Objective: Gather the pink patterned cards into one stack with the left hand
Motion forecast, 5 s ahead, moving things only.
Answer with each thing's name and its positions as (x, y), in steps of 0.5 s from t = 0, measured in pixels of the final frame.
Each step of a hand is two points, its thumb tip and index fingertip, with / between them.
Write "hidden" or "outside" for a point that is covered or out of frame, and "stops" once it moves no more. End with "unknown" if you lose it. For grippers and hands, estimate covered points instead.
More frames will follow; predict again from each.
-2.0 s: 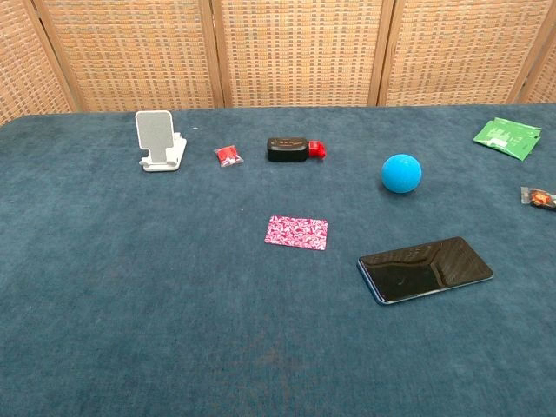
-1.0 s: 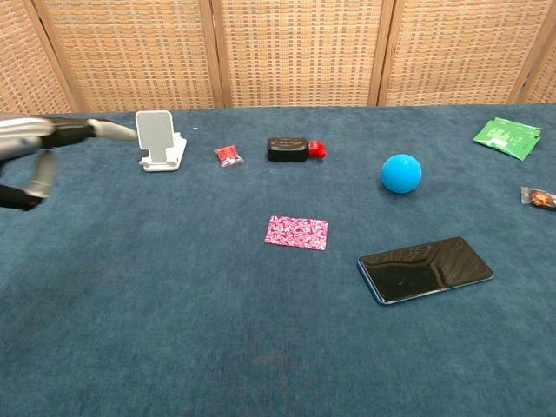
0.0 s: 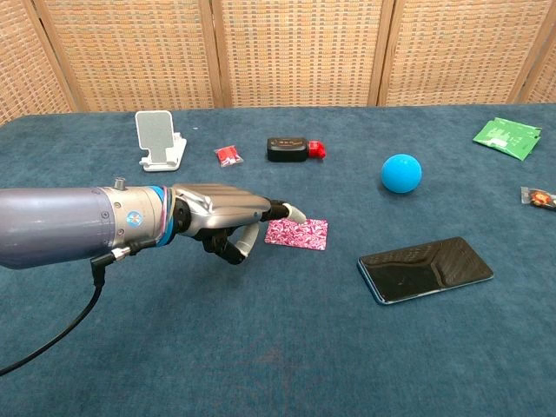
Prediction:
pink patterned card: (296, 233) (288, 230) (228, 215) (179, 207) (169, 205) stops
pink patterned card: (296, 233) (293, 232) (291, 231) (291, 231) (291, 231) (291, 231) (265, 232) (206, 235) (175, 235) stops
silver robot hand: (254, 226)/(304, 221) (244, 241)/(287, 238) (182, 226)/(226, 222) (152, 199)/(202, 195) (190, 186)/(242, 181) (236, 222)/(282, 219) (229, 239)/(274, 237) (160, 243)/(212, 242) (168, 220)/(220, 175) (233, 243)/(271, 193) (279, 245)/(305, 204)

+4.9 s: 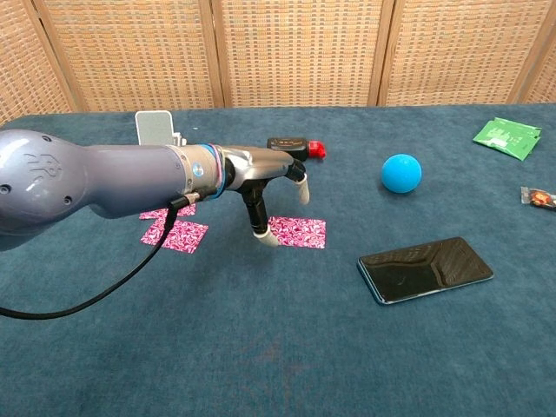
pink patterned card: (295, 233) (295, 233) (295, 233) (295, 233) (295, 233) (295, 233) (294, 234) (294, 233) (294, 226) (240, 204) (197, 192)
silver robot hand: (278, 244)/(305, 202) (281, 247)/(305, 211) (287, 250)/(307, 217) (290, 247)/(305, 216) (289, 248)/(305, 217) (289, 249)/(305, 217) (289, 249)/(303, 219) (288, 248)/(302, 218) (290, 239)/(302, 210) (237, 217)/(246, 192) (195, 205)/(202, 181)

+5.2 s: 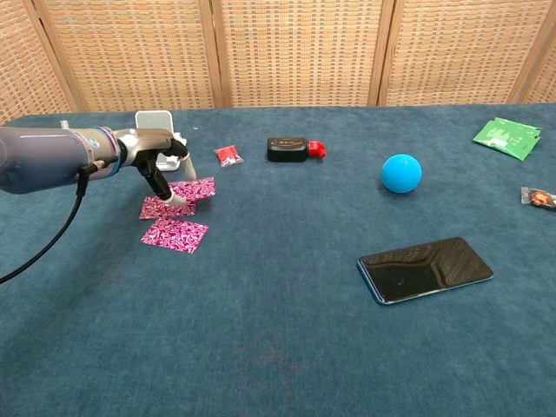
pink patterned card: (187, 190) (171, 196) (165, 197) (168, 202) stops
silver robot hand: (185, 203)/(192, 180) (169, 208)/(178, 184) (163, 209)/(172, 186) (165, 213)/(174, 191) (162, 214)/(171, 191) (160, 214)/(169, 187) (161, 211)/(176, 171) (166, 215)/(190, 182) (164, 240)/(195, 206) (166, 247)/(196, 211) (166, 252)/(193, 215)

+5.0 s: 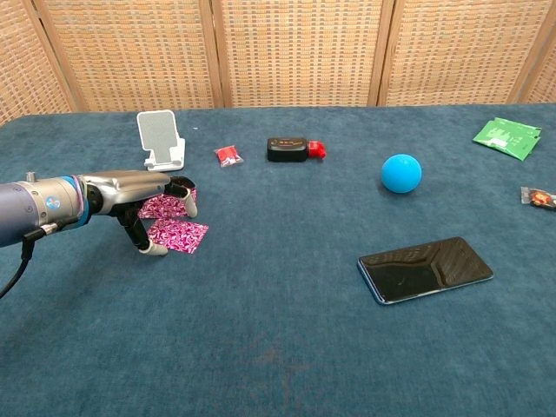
pink patterned card: (175, 235) (175, 235) (175, 235) (177, 236) (176, 224) (166, 198) (160, 198) (167, 202) stops
silver robot hand: (166, 252)/(193, 215) (166, 251)/(188, 219) (168, 252)/(190, 221) (171, 251)/(192, 222) (172, 237)/(191, 209) (166, 209)/(180, 185) (161, 208)/(173, 186) (168, 212)/(178, 189) (168, 212)/(178, 189) (166, 211)/(180, 184) (150, 195)/(171, 133)

